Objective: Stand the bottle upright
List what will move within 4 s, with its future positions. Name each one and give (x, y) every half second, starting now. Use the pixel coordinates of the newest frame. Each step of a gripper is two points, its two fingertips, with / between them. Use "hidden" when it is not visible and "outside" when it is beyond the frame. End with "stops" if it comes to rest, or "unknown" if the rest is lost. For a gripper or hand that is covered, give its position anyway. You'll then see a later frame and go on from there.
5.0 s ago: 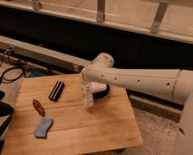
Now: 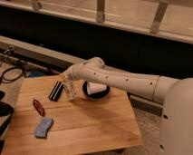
clear plastic bottle: (69, 88) (68, 88) (66, 87) (65, 86) (64, 86) (64, 88) (65, 90) (66, 90) (68, 90)
robot's right gripper: (62, 75)/(64, 74) (61, 75)/(63, 73) (60, 74)/(62, 73) (59, 74)/(61, 72) (58, 74)/(59, 72) (57, 74)/(58, 73) (60, 77)/(62, 76) (58, 79)/(65, 74) (56, 84)/(68, 72)

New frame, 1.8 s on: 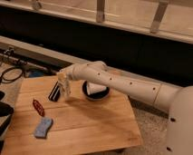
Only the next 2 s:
clear plastic bottle: (64, 85) (63, 87) (64, 89) (66, 90) (67, 90)
robot's right gripper: (58, 74)/(60, 72) (57, 74)/(59, 72) (59, 76)/(61, 74) (61, 77)/(63, 75) (56, 83)/(66, 73)

